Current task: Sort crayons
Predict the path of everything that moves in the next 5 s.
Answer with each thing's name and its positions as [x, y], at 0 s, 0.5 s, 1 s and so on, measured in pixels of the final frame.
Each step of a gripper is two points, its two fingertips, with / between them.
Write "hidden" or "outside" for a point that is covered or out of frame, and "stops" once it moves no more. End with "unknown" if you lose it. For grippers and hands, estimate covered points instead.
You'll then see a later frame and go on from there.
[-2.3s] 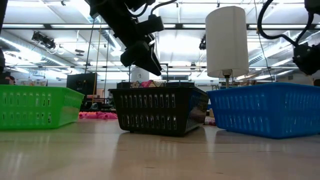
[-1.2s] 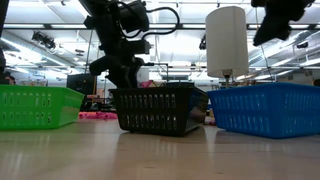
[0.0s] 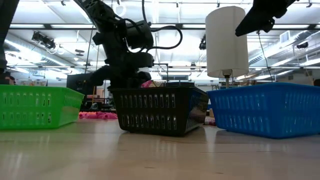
white crayon: hidden hidden hidden hidden hidden hidden [134, 74] [101, 52] [63, 49] [54, 57] [46, 78]
robot's left gripper: [139, 109]/[133, 110] [136, 114]/[129, 115] [134, 118]/[128, 120] [132, 126]/[126, 127] [128, 127]/[128, 127] [132, 103]/[132, 103] [137, 75]/[137, 75] [86, 54]/[85, 54] [52, 53]/[51, 53] [53, 56]/[52, 56] [44, 85]/[43, 85]
robot's right gripper: [236, 32]/[236, 34] [236, 30]/[235, 33] [236, 30]/[235, 33] [236, 29]/[235, 32] [236, 28]/[235, 31] [235, 28]/[235, 31] [234, 28]/[234, 31] [232, 31]/[233, 33] [226, 28]/[227, 31] [227, 26]/[228, 28] [227, 22]/[227, 24]

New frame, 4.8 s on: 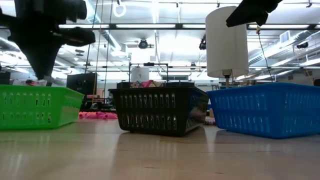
white crayon: hidden hidden hidden hidden hidden hidden hidden hidden hidden [141, 75] [116, 76]
robot's left gripper: [46, 79]/[45, 79] [42, 95]/[42, 95] [40, 107]/[30, 108] [46, 95]/[30, 96] [85, 79]/[73, 83] [124, 83]/[116, 88] [141, 110]/[133, 114] [142, 122]/[136, 124] [135, 121]/[135, 121] [138, 91]/[138, 91] [123, 61]/[123, 61]
robot's right gripper: [227, 22]/[227, 25] [226, 20]/[226, 23] [225, 18]/[225, 21] [225, 18]/[225, 21] [225, 19]/[225, 22] [225, 24]/[225, 26] [223, 20]/[223, 23] [222, 21]/[222, 23] [222, 20]/[222, 23] [221, 18]/[221, 21] [221, 18]/[221, 20]

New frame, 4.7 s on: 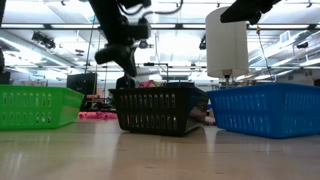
white crayon: [141, 75] [100, 76] [59, 78] hidden hidden hidden hidden hidden hidden hidden hidden
robot's left gripper: [135, 76]/[135, 76] [116, 54]/[116, 54] [60, 72]/[59, 72] [40, 101]/[40, 101] [50, 103]/[36, 105] [101, 69]/[89, 75] [128, 81]/[119, 87] [147, 106]/[139, 111] [161, 100]/[155, 105] [161, 119]/[155, 122] [152, 125]/[152, 125]

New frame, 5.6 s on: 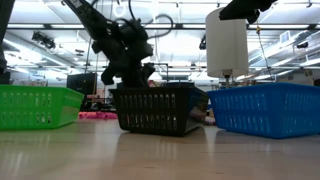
white crayon: hidden hidden [102, 54] [59, 73] [34, 84] hidden hidden hidden hidden hidden hidden
robot's left gripper: [152, 98]/[152, 98] [145, 73]/[145, 73] [99, 54]/[98, 54] [47, 73]/[46, 73] [31, 93]/[30, 93] [39, 98]/[35, 99] [56, 89]/[40, 90] [94, 73]/[83, 77] [125, 72]/[119, 76] [148, 84]/[144, 88] [162, 102]/[159, 106]
robot's right gripper: [220, 15]/[220, 17] [220, 15]/[220, 18] [221, 16]/[221, 19] [221, 16]/[221, 19] [221, 16]/[221, 19] [221, 16]/[221, 19] [221, 16]/[221, 19] [221, 16]/[221, 19] [221, 16]/[221, 19] [221, 20]/[220, 22] [221, 23]/[221, 25]

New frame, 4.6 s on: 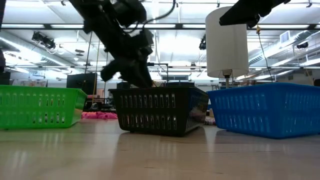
white crayon: hidden hidden hidden hidden hidden hidden hidden [142, 82] [123, 60] [92, 74] [77, 81]
robot's left gripper: [153, 86]/[148, 90] [163, 102]/[159, 106] [170, 110]/[166, 114] [166, 119]/[161, 122] [162, 120]/[157, 122] [152, 126]/[152, 126] [149, 118]/[149, 118] [139, 81]/[139, 81] [120, 61]/[120, 61] [87, 75]/[86, 75] [74, 81]/[73, 81]
robot's right gripper: [220, 20]/[220, 23] [221, 23]/[221, 25] [220, 23]/[219, 25] [220, 23]/[219, 25] [220, 23]/[219, 25] [220, 23]/[219, 25] [219, 22]/[219, 25] [220, 21]/[219, 23] [219, 18]/[219, 21] [219, 19]/[219, 22] [217, 26]/[217, 29]

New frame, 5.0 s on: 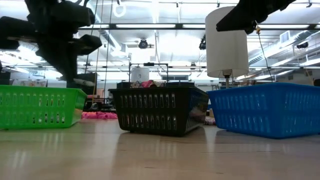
robot's left gripper: [74, 81]/[73, 81] [50, 99]/[49, 99] [61, 100]/[49, 102] [84, 78]/[74, 81] [109, 72]/[103, 75] [122, 69]/[117, 72] [136, 88]/[132, 91] [155, 100]/[151, 102] [165, 105]/[162, 107] [171, 99]/[168, 101] [168, 112]/[164, 114]
robot's right gripper: [217, 26]/[217, 29] [215, 27]/[215, 30] [215, 27]/[215, 29] [214, 27]/[214, 30] [205, 40]/[205, 42] [203, 43]/[203, 44] [203, 44]/[203, 45] [205, 47]/[205, 48] [205, 47]/[206, 48] [208, 51]/[208, 52] [207, 49]/[207, 51]

